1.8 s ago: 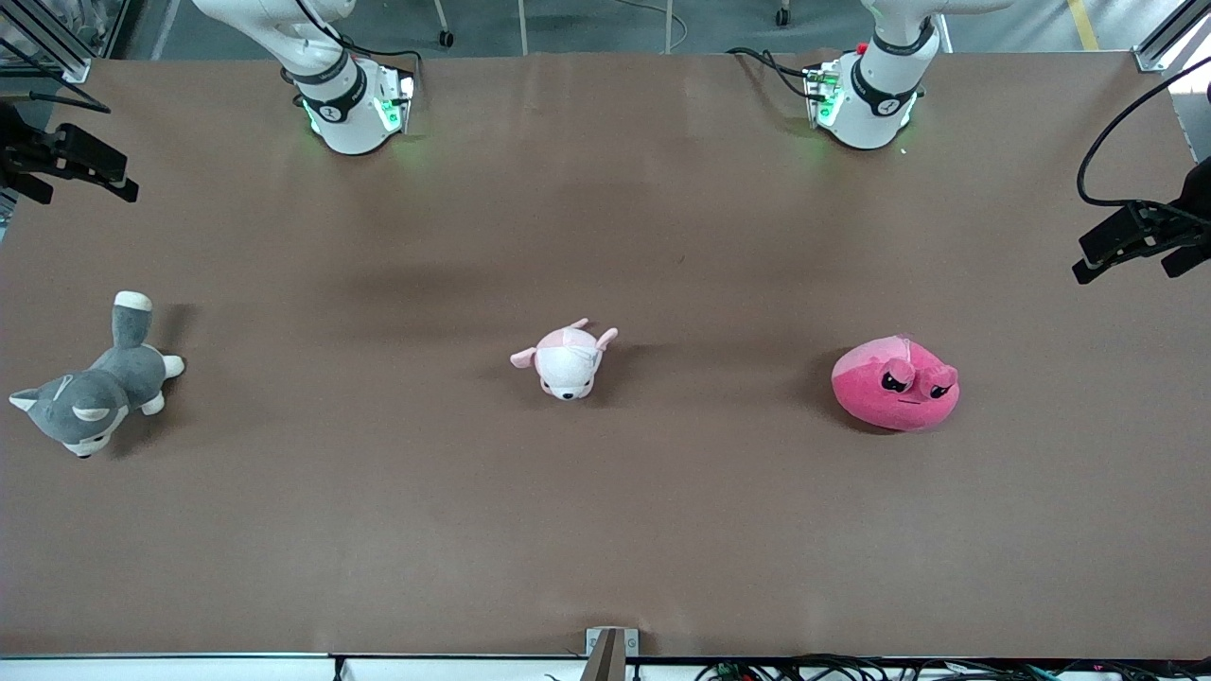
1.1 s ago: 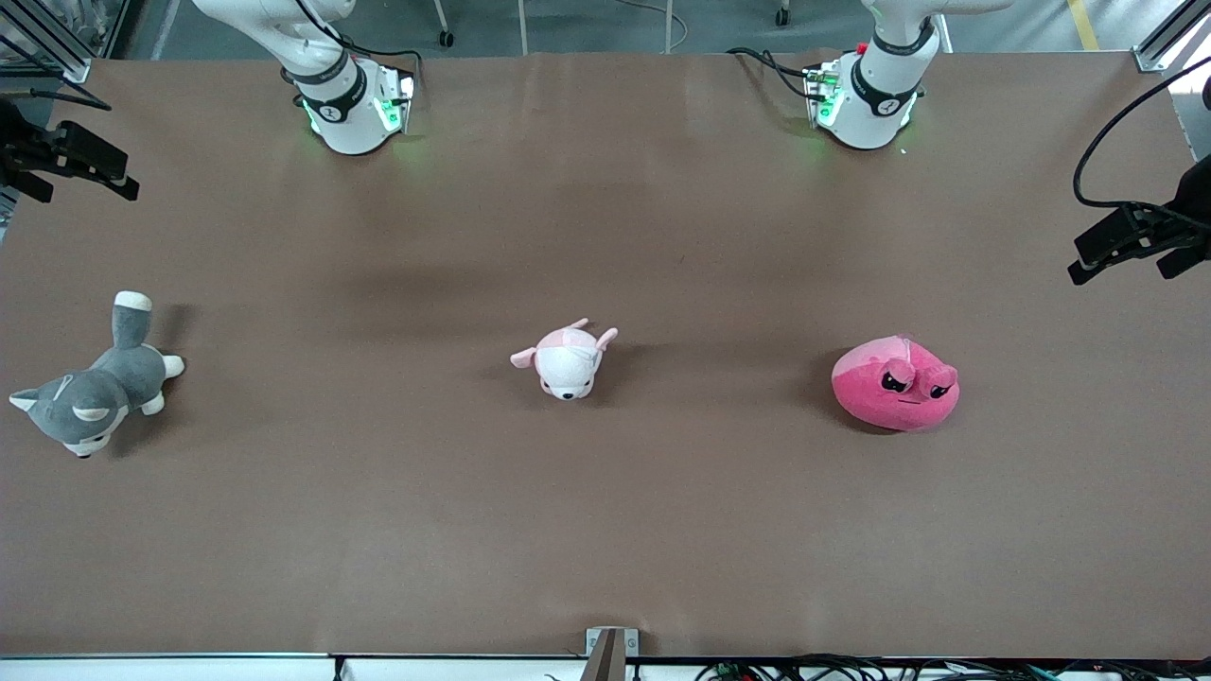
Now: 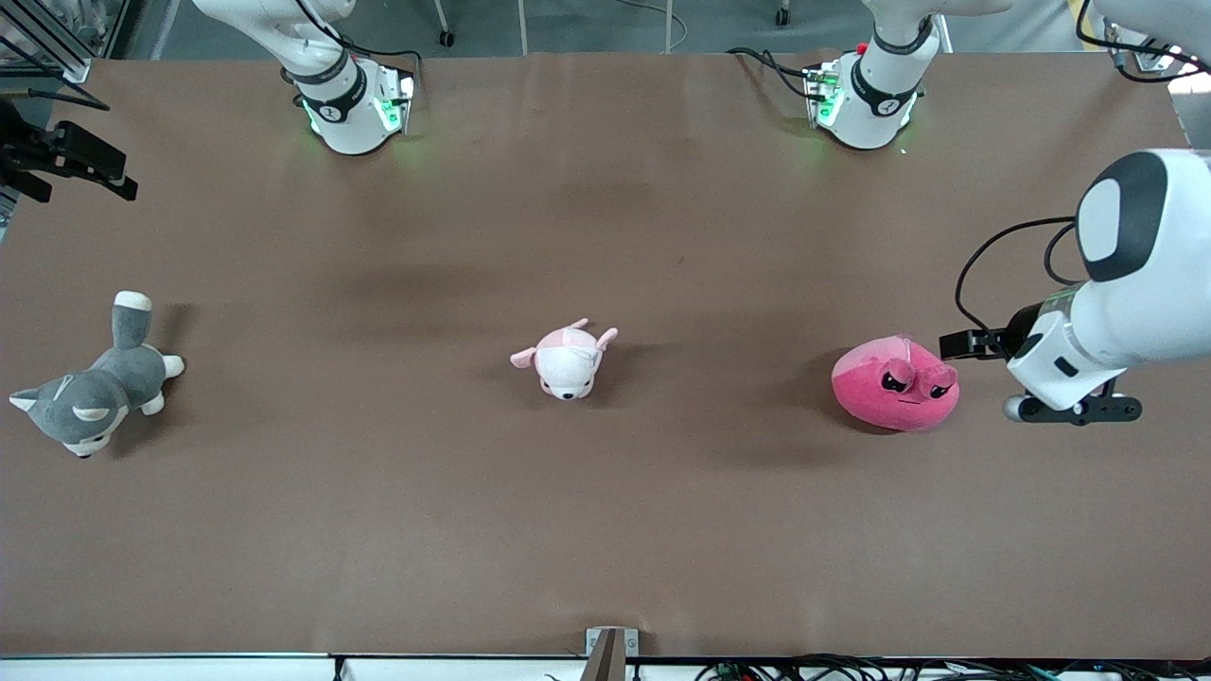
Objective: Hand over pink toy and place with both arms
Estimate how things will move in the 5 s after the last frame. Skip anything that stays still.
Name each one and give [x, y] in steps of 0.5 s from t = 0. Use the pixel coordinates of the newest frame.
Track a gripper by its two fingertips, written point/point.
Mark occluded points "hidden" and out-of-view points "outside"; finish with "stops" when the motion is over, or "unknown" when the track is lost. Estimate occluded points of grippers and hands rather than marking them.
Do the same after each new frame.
bright pink round plush toy: [895, 384] [895, 384] [896, 385] [905, 393] [915, 402] [903, 390] [791, 331] [640, 280] [555, 257] [513, 250] [513, 252]
robot's left gripper: [947, 353]/[1012, 352] [930, 372]/[990, 369] [922, 378]/[975, 375] [927, 383]/[961, 381] [939, 383]/[945, 382] [946, 374]/[952, 374] [824, 304]/[830, 304] [661, 236]/[667, 235] [570, 210]/[577, 210] [522, 207]/[528, 207] [508, 208]/[514, 208]
robot's right gripper: [51, 194]/[131, 193] [52, 195]/[133, 193] [51, 195]/[132, 193] [51, 195]/[132, 193] [51, 195]/[131, 193] [45, 195]/[126, 193] [63, 245]/[137, 247] [82, 276]/[148, 288] [241, 256]/[285, 298] [355, 233]/[389, 286] [421, 207]/[453, 261]

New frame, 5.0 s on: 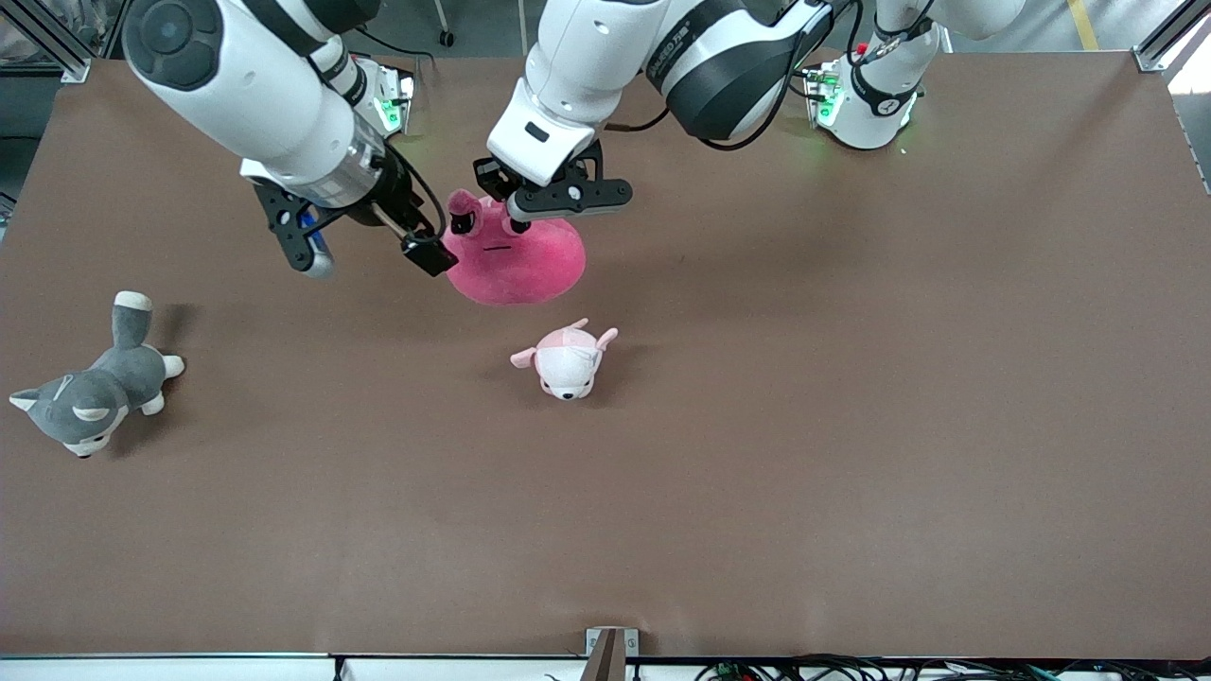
bright pink round plush toy: [513, 252] [514, 255] [515, 256] [516, 254] [510, 254] [483, 273] [421, 319] [366, 340] [354, 345] [342, 351] [335, 352]
robot's left gripper: [508, 208]/[515, 208] [507, 211]/[514, 210] [507, 211]/[513, 210] [506, 210]/[513, 210] [503, 208]/[510, 208] [485, 188]/[526, 187] [526, 121]/[603, 121] [701, 107]/[783, 109] [875, 146]/[961, 156] [970, 178]/[1054, 188] [1007, 196]/[1092, 200]
robot's right gripper: [419, 208]/[451, 262] [435, 201]/[468, 255] [449, 195]/[481, 242] [464, 213]/[475, 229] [463, 221]/[467, 228] [452, 228]/[457, 235] [367, 295]/[372, 302] [309, 320]/[314, 325] [296, 327]/[300, 332] [276, 321]/[296, 343] [196, 337]/[244, 355]

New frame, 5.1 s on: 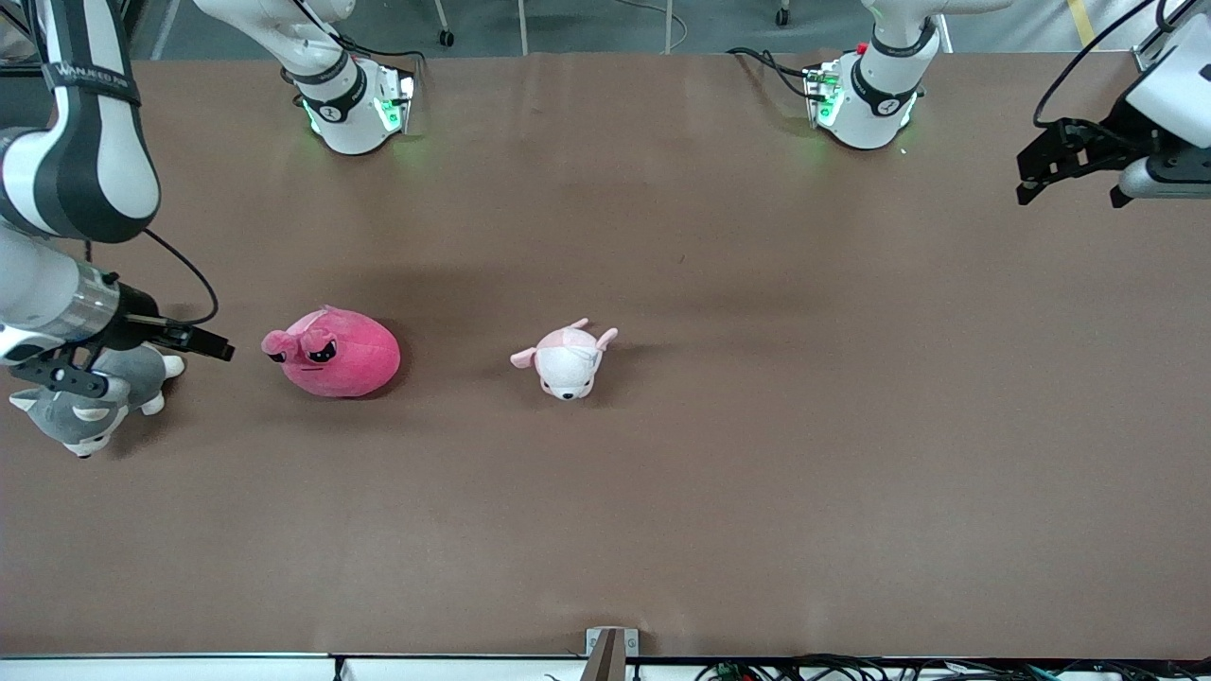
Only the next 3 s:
robot's left gripper: [1023, 199]/[1109, 201] [1033, 202]/[1119, 204] [1035, 208]/[1123, 209] [1036, 215]/[1123, 216] [1030, 232]/[1116, 234] stops
robot's right gripper: [171, 340]/[226, 354] [83, 335]/[158, 335] [54, 314]/[133, 314] [68, 318]/[148, 316] [82, 296]/[156, 293] [65, 261]/[142, 259] [52, 222]/[132, 220]

